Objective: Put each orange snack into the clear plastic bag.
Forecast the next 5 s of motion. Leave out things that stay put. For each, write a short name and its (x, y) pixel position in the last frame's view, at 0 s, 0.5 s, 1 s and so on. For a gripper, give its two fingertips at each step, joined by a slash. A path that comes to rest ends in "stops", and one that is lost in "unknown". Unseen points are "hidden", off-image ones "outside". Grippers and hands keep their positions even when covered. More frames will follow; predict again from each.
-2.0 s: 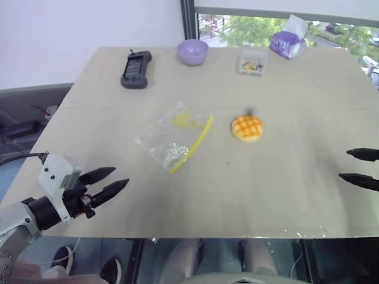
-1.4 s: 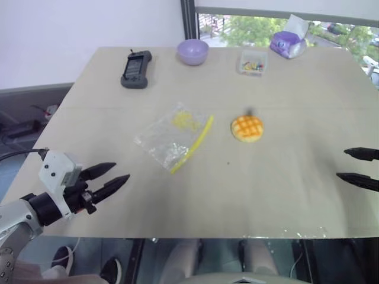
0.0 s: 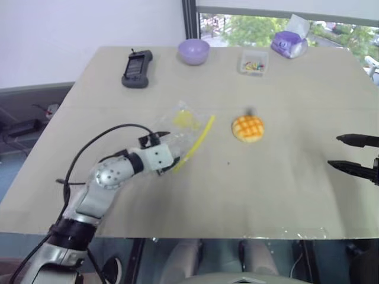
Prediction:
clear plastic zip bag: (175, 137) (175, 137) (175, 137) (175, 137) (180, 135) (187, 126) (191, 121) (197, 117) (204, 117) (208, 118) (208, 115)
left gripper: (171, 133)/(180, 157) (160, 136)/(173, 160) (139, 160)/(159, 177) (151, 153)/(166, 175) (157, 131)/(168, 157) (170, 131)/(177, 150) (183, 134)/(185, 144) (189, 122)/(191, 128) (194, 117)/(196, 121) (196, 114)/(198, 118) (191, 116)/(195, 121)
right gripper: (336, 138)/(327, 162) (336, 143)/(327, 166) (334, 140)/(324, 163) (336, 140)/(326, 164) (338, 139)/(326, 163) (337, 138)/(325, 162) (336, 137)/(323, 161) (298, 120)/(286, 144) (261, 104)/(250, 129) (235, 98)/(229, 119) (236, 102)/(234, 110)

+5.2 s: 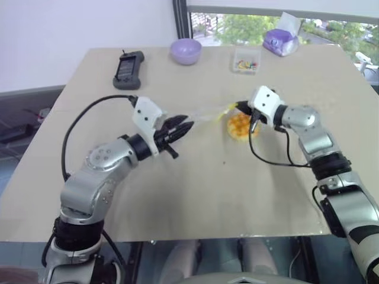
clear plastic zip bag: (207, 114) (221, 104) (213, 104) (208, 104) (205, 104) (203, 105) (202, 105) (201, 105) (200, 105) (198, 107) (194, 107)
left gripper: (188, 116)/(194, 122) (190, 109)/(196, 118) (204, 119)/(211, 128) (191, 109)/(198, 118) (187, 109)/(194, 117) (184, 109)/(191, 117) (184, 112)/(189, 117) (184, 114)/(187, 118) (183, 116)/(185, 118) (180, 117)/(182, 120) (182, 119)/(184, 122)
right gripper: (236, 103)/(236, 106) (243, 86)/(242, 89) (226, 92)/(226, 95) (218, 96)/(217, 99) (212, 99)/(211, 102) (207, 101)/(206, 104) (209, 101)/(209, 104) (212, 102)/(211, 105) (213, 104)/(212, 107) (208, 109)/(204, 114) (205, 111)/(200, 114)

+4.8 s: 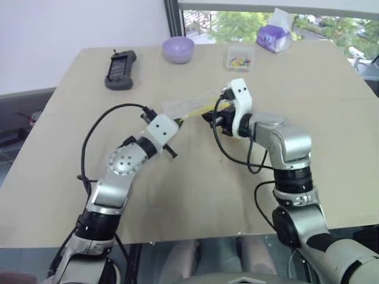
clear plastic zip bag: (197, 107) (189, 106) (187, 106) (193, 113) (199, 117) (198, 113) (195, 111) (193, 110) (190, 110) (192, 111) (195, 112)
round orange bun: (237, 125) (237, 125) (237, 125) (237, 125) (237, 125) (237, 125) (235, 126) (232, 128) (230, 129) (242, 131) (251, 126)
left gripper: (181, 118)/(184, 120) (183, 121)/(185, 124) (185, 123)/(187, 125) (191, 125)/(193, 127) (190, 123)/(192, 126) (181, 117)/(183, 119) (175, 117)/(177, 119) (173, 117)/(175, 119) (170, 117)/(173, 119) (173, 118)/(175, 120) (179, 120)/(182, 122)
right gripper: (207, 112)/(201, 115) (201, 109)/(198, 112) (197, 111)/(194, 112) (199, 112)/(202, 119) (211, 115)/(210, 132) (215, 112)/(214, 140) (226, 115)/(223, 141) (230, 118)/(225, 138) (234, 121)/(227, 135) (247, 125)/(243, 133) (255, 119)/(250, 127)

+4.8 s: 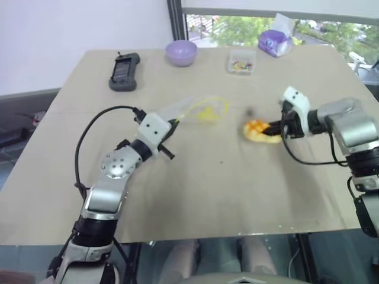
clear plastic zip bag: (194, 111) (198, 114) (206, 116) (213, 111) (216, 116) (220, 120) (220, 120) (220, 120) (225, 97) (230, 106) (234, 127)
round orange bun: (262, 131) (235, 119) (228, 119) (216, 111) (223, 117) (225, 121) (225, 121) (225, 121) (229, 103) (235, 111) (240, 129)
left gripper: (177, 119)/(179, 121) (183, 121)/(185, 123) (197, 122)/(198, 125) (207, 124)/(209, 126) (202, 121)/(204, 123) (201, 120)/(203, 122) (201, 120)/(203, 123) (201, 121)/(203, 123) (195, 84)/(197, 86) (198, 95)/(200, 97) (207, 125)/(210, 127)
right gripper: (266, 124)/(262, 132) (239, 112)/(233, 120) (230, 112)/(225, 119) (220, 107)/(216, 113) (238, 110)/(232, 121) (267, 114)/(263, 131) (264, 116)/(262, 128) (253, 119)/(252, 123) (264, 80)/(262, 85) (274, 92)/(273, 101) (253, 117)/(251, 132)

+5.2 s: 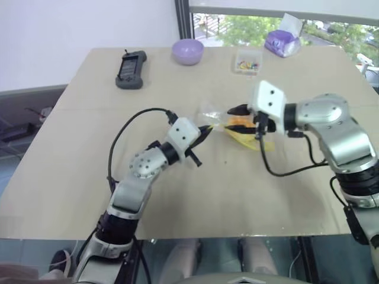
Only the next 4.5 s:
clear plastic zip bag: (236, 127) (237, 126) (237, 126) (236, 126) (232, 126) (229, 126) (226, 125) (228, 128) (230, 132) (233, 135)
round orange bun: (242, 129) (243, 128) (243, 128) (243, 128) (240, 128) (237, 127) (234, 126) (236, 127) (239, 128) (243, 128)
left gripper: (211, 125)/(213, 127) (213, 125)/(215, 128) (211, 125)/(213, 127) (210, 128)/(212, 130) (206, 129)/(208, 131) (201, 129)/(203, 131) (197, 128)/(199, 131) (187, 132)/(192, 139) (175, 136)/(185, 148) (162, 141)/(178, 157)
right gripper: (227, 112)/(224, 127) (213, 118)/(213, 133) (213, 124)/(213, 128) (213, 124)/(213, 128) (227, 124)/(227, 129) (245, 126)/(244, 130) (262, 127)/(261, 131) (276, 130)/(274, 139) (292, 136)/(287, 149) (308, 142)/(301, 160)

